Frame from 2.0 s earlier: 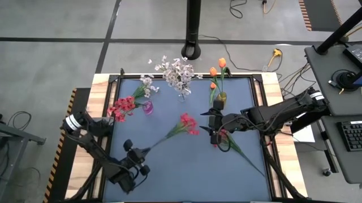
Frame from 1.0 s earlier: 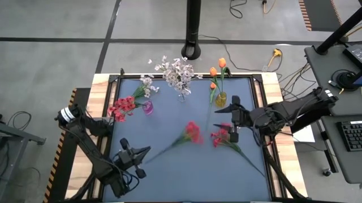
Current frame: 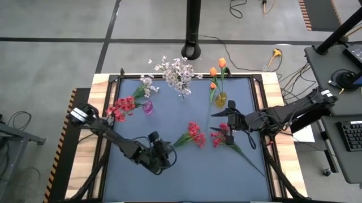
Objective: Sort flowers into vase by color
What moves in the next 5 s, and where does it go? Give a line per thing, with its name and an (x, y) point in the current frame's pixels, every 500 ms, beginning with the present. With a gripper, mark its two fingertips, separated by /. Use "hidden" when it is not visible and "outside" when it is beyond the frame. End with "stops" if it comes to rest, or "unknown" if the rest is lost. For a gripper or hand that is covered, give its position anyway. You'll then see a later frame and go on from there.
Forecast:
red flower bunch: (185, 139) (185, 139) (189, 142) (184, 129) (185, 127) (188, 127) (192, 126) (192, 129) (186, 125) (172, 108) (161, 99)
robot's left gripper: (171, 143)/(173, 148) (171, 145)/(173, 150) (173, 149)/(173, 149) (167, 145)/(167, 145) (170, 137)/(170, 137) (175, 139)/(175, 139) (175, 138)/(175, 138) (174, 135)/(175, 138) (164, 133)/(168, 141) (150, 125)/(153, 132) (136, 109)/(140, 115)
robot's right gripper: (210, 127)/(211, 116) (210, 126)/(211, 116) (210, 127)/(211, 117) (209, 130)/(210, 120) (199, 138)/(199, 128) (182, 141)/(180, 130) (176, 141)/(175, 132) (173, 139)/(172, 136) (171, 131)/(171, 130) (160, 105)/(160, 104) (149, 95)/(149, 95)

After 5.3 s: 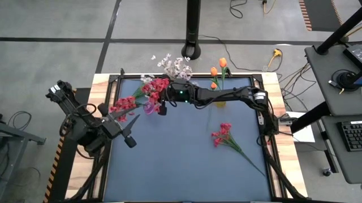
red flower bunch: (154, 93) (154, 93) (153, 94) (152, 98) (149, 101) (147, 101) (147, 98) (149, 92) stops
robot's right gripper: (147, 95)/(147, 94) (147, 95)/(147, 95) (146, 97)/(146, 97) (146, 99)/(146, 98) (146, 102)/(147, 96) (148, 105)/(149, 94) (147, 101)/(148, 94) (148, 94)/(148, 91) (148, 91)/(148, 88) (147, 92)/(147, 90) (147, 96)/(148, 88)

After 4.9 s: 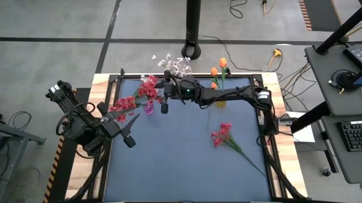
red flower bunch: (149, 91) (151, 94) (138, 102) (128, 108) (126, 108) stops
robot's left gripper: (135, 107)/(139, 114) (135, 107)/(139, 113) (135, 107)/(139, 113) (135, 108)/(140, 114) (143, 116)/(147, 123) (155, 131)/(160, 138) (163, 141)/(166, 149) (169, 148)/(172, 155) (178, 167)/(178, 174) (176, 160)/(176, 166) (170, 140)/(170, 147)
robot's right gripper: (147, 95)/(148, 88) (150, 100)/(152, 88) (152, 103)/(154, 88) (159, 102)/(160, 85) (179, 112)/(180, 95) (199, 132)/(198, 117) (212, 137)/(213, 122) (223, 137)/(225, 124) (230, 139)/(235, 127) (234, 146)/(240, 134) (233, 150)/(239, 139)

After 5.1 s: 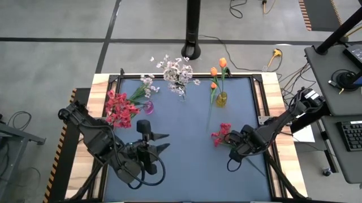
red flower bunch: (231, 143) (231, 143) (231, 143) (231, 143) (219, 143) (197, 132) (183, 110) (165, 92) (154, 85) (151, 85) (151, 85)
robot's left gripper: (168, 136)/(169, 143) (168, 136)/(169, 143) (168, 136)/(169, 143) (167, 131)/(169, 138) (165, 134)/(168, 141) (156, 133)/(160, 140) (155, 135)/(158, 141) (144, 131)/(147, 138) (140, 132)/(143, 139) stops
robot's right gripper: (233, 150)/(239, 139) (233, 150)/(239, 139) (232, 149)/(237, 141) (234, 146)/(234, 144) (225, 145)/(225, 145) (199, 140)/(199, 140) (181, 118)/(181, 118) (161, 100)/(161, 100) (152, 91)/(152, 91) (149, 90)/(149, 90) (149, 90)/(149, 90)

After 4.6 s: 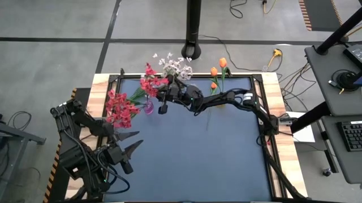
red flower bunch: (151, 85) (150, 85) (150, 85) (149, 86) (147, 90) (147, 91) (146, 92) (145, 94) (140, 95) (133, 96) (131, 96)
robot's right gripper: (149, 90)/(149, 90) (149, 90)/(149, 90) (149, 91)/(149, 91) (148, 91)/(148, 91) (147, 94)/(147, 93) (147, 95)/(147, 95) (147, 96)/(147, 94) (146, 101)/(147, 94) (145, 106)/(147, 96) (146, 108)/(147, 98) (147, 111)/(147, 100)

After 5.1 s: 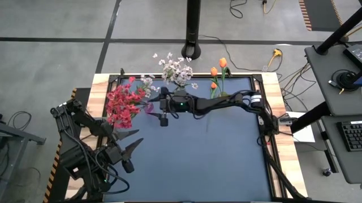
orange tulip: (212, 100) (212, 100) (212, 100) (212, 100) (212, 100) (212, 100) (208, 101) (205, 106) (204, 114) (204, 121) (203, 121)
robot's left gripper: (139, 131)/(143, 137) (140, 131)/(143, 138) (141, 132)/(144, 139) (142, 136)/(145, 143) (151, 136)/(153, 142) (155, 142)/(156, 149) (155, 135)/(158, 141) stops
robot's right gripper: (148, 113)/(148, 102) (166, 129)/(164, 118) (188, 135)/(189, 126) (205, 127)/(210, 118) (206, 119)/(213, 114) (205, 118)/(211, 114) (206, 122)/(209, 120) (215, 132)/(215, 132) (222, 141)/(223, 140) (212, 136)/(215, 131) (202, 127)/(206, 122)

